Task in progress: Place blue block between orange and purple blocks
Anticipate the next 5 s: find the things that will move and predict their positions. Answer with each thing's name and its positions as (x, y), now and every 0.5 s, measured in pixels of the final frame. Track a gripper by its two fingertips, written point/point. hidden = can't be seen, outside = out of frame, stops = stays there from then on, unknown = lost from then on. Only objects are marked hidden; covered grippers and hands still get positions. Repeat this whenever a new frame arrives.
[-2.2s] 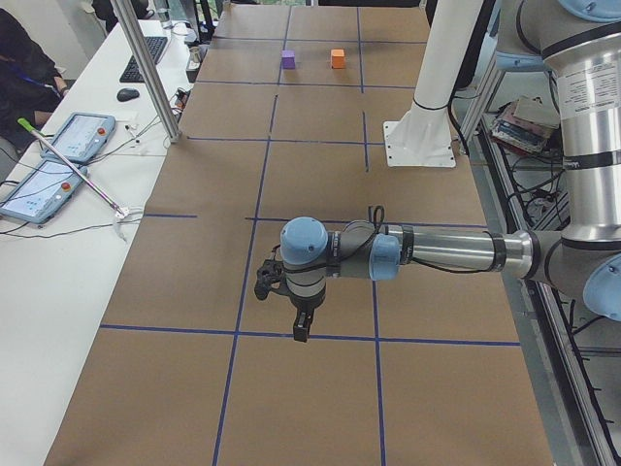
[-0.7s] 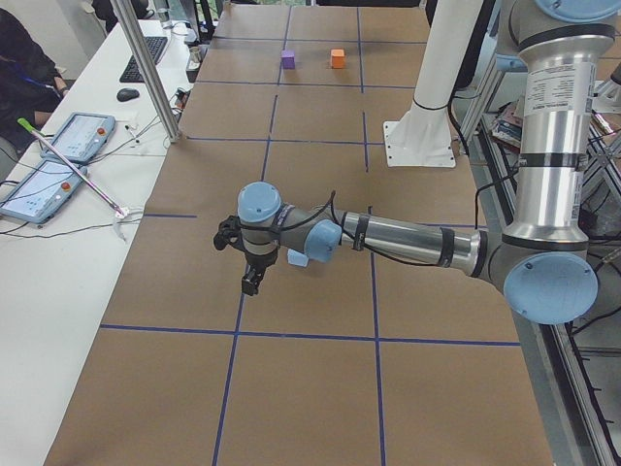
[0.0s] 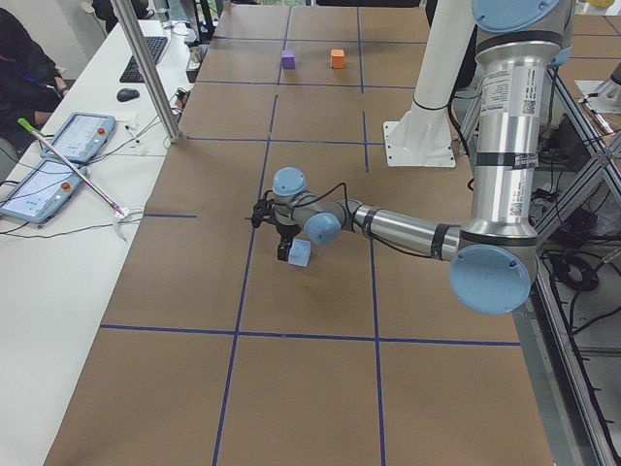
light blue block: (299, 252) (299, 252) (299, 252) (299, 237) (300, 196) (301, 154) (307, 139) stops
robot's left gripper: (284, 260)/(292, 238) (292, 263)/(299, 240) (299, 267)/(305, 245) (297, 253)/(301, 239) (286, 198)/(288, 186) (303, 158)/(304, 147) (312, 147)/(313, 138) (313, 148)/(314, 135) (304, 141)/(305, 126) (283, 171)/(290, 155) (261, 231)/(274, 210)
robot's right gripper: (317, 9)/(312, 1) (317, 9)/(313, 1) (317, 9)/(313, 1) (317, 9)/(313, 1) (317, 9)/(313, 1) (317, 9)/(313, 1) (317, 9)/(313, 1) (317, 9)/(313, 1) (317, 9)/(313, 1) (308, 9)/(304, 0) (295, 25)/(291, 17)

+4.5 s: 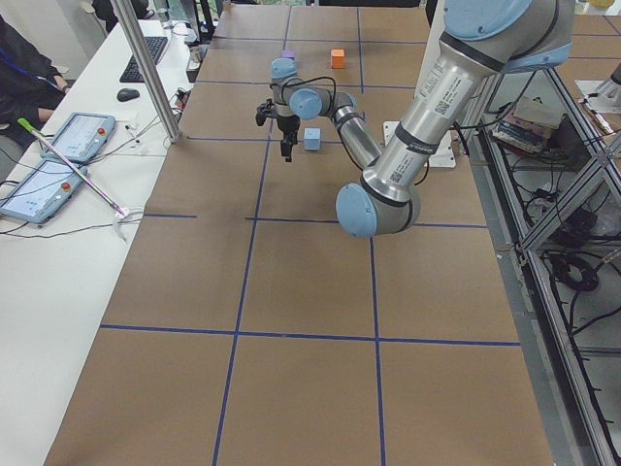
light blue block: (311, 139) (311, 139) (311, 139) (311, 139) (311, 139) (311, 139) (311, 139) (311, 138) (308, 111) (304, 83) (304, 60)
robot's left gripper: (283, 172)/(290, 156) (261, 233)/(274, 212) (274, 309)/(286, 279) (288, 314)/(296, 281) stops
robot's right gripper: (308, 9)/(303, 1) (295, 26)/(291, 17) (295, 60)/(294, 51) (301, 102)/(302, 90) (299, 135)/(301, 121) (302, 140)/(304, 126) (314, 147)/(315, 132) (314, 147)/(315, 134) (300, 131)/(301, 123) (299, 97)/(299, 89) (308, 63)/(307, 56)

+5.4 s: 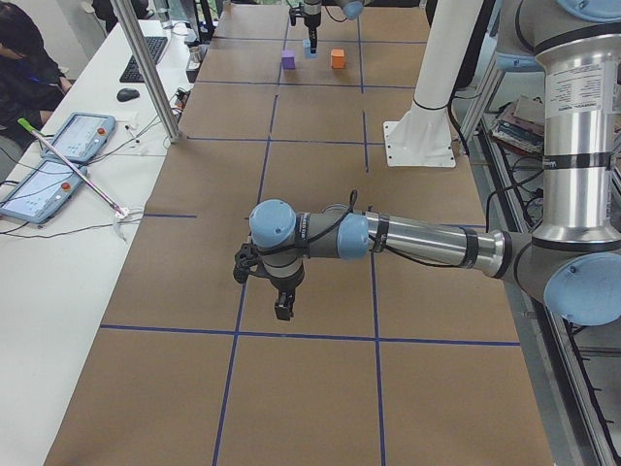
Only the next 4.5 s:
robot's left gripper: (289, 315)/(296, 282) (289, 315)/(296, 282) (289, 314)/(296, 281) (288, 314)/(296, 281) (288, 314)/(296, 281) (288, 314)/(296, 281) (288, 314)/(296, 281) (292, 321)/(299, 288) (297, 327)/(303, 293) (297, 325)/(303, 292)
robot's right gripper: (313, 57)/(312, 50) (315, 58)/(314, 52) (311, 64)/(311, 58) (314, 67)/(314, 60) (313, 61)/(312, 51) (311, 28)/(308, 20) (318, 5)/outside stops

